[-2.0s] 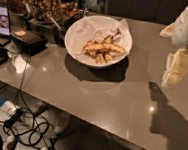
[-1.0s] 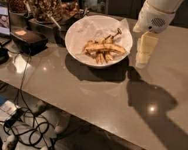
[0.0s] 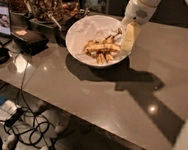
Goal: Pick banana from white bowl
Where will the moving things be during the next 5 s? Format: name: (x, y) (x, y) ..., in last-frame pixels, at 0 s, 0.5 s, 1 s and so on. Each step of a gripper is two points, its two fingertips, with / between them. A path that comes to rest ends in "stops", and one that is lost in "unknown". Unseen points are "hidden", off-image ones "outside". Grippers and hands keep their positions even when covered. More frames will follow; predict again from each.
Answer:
robot gripper: (125, 54)/(122, 24) (116, 48)/(117, 21) (115, 49)/(116, 23) (114, 50)/(116, 26) (113, 51)/(116, 27) (113, 51)/(116, 28) (113, 51)/(116, 30) (113, 52)/(116, 32) (113, 54)/(116, 35) (112, 55)/(115, 37) (112, 54)/(114, 41)

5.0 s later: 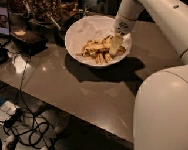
spotted ripe banana: (103, 48) (103, 48) (104, 48) (105, 45) (103, 43) (103, 42) (103, 41) (101, 43) (97, 47) (83, 50) (79, 52)
robot gripper: (112, 54)/(114, 41) (113, 53)/(114, 44) (113, 52)/(115, 45) (113, 48)/(115, 41) (112, 47)/(114, 39) (112, 46)/(114, 39) (112, 46)/(114, 38) (110, 48)/(112, 40) (108, 52)/(110, 44) (95, 55)/(97, 47) (90, 56)/(93, 47)

